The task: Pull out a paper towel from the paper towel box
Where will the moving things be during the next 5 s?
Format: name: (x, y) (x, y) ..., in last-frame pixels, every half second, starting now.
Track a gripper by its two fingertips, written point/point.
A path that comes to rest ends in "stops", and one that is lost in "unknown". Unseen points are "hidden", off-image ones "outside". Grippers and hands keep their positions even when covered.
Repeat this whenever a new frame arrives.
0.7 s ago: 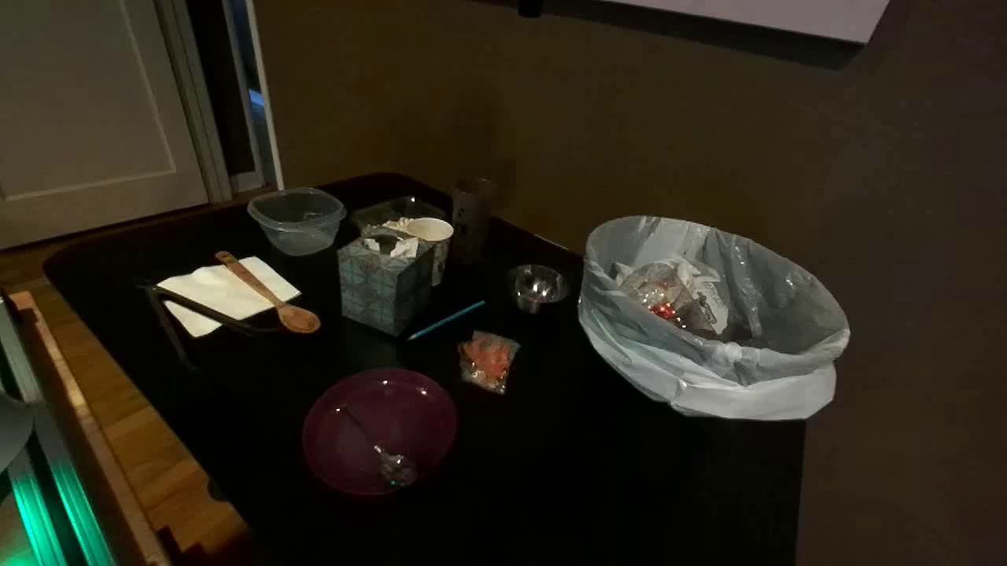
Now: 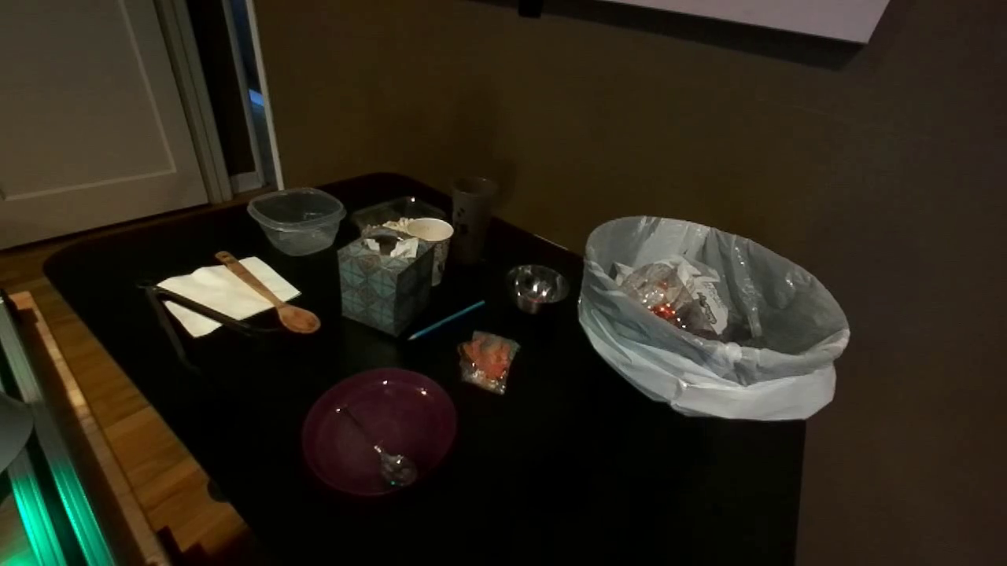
gripper: (529, 23)/(467, 2) (477, 54)/(417, 36) (406, 152)/(342, 139) (404, 160)/(339, 148) (395, 180)/(331, 167) (404, 213)/(344, 200) (417, 231)/(361, 221) (421, 232)/(366, 222) (424, 241)/(377, 232) (412, 248)/(396, 245) (405, 251)/(404, 250)

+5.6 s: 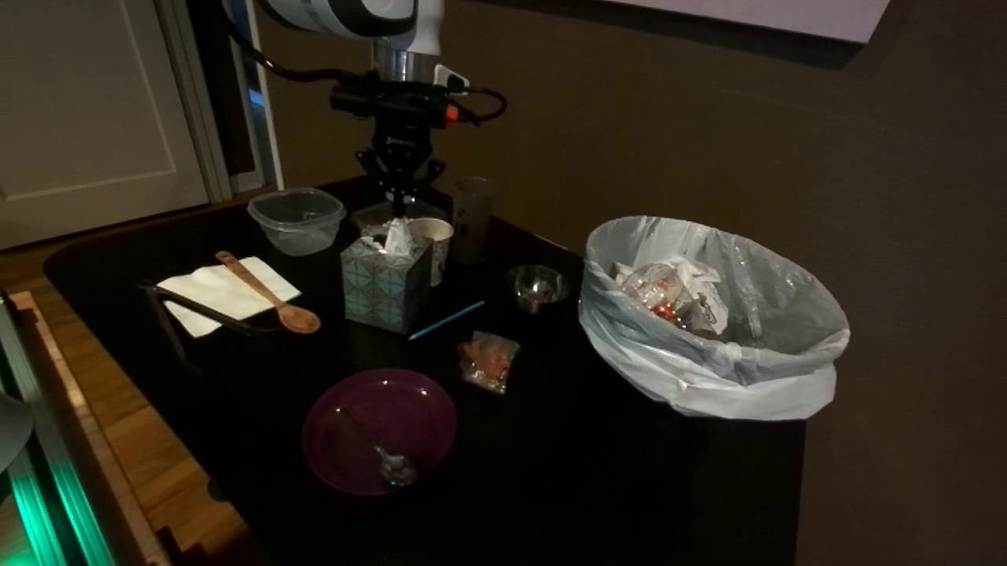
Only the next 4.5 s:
white paper towel: (393, 241) (388, 228) (381, 210) (382, 188) (390, 184) (416, 197) (442, 206) (453, 241) (419, 341) (419, 341)
gripper: (400, 216)/(399, 216) (391, 200)/(391, 200) (395, 163)/(394, 163) (394, 138)/(393, 138) (396, 125)/(396, 125) (423, 131)/(422, 131) (452, 139)/(452, 138) (479, 146)/(463, 140) (495, 140)/(444, 125) (431, 136)/(370, 118)

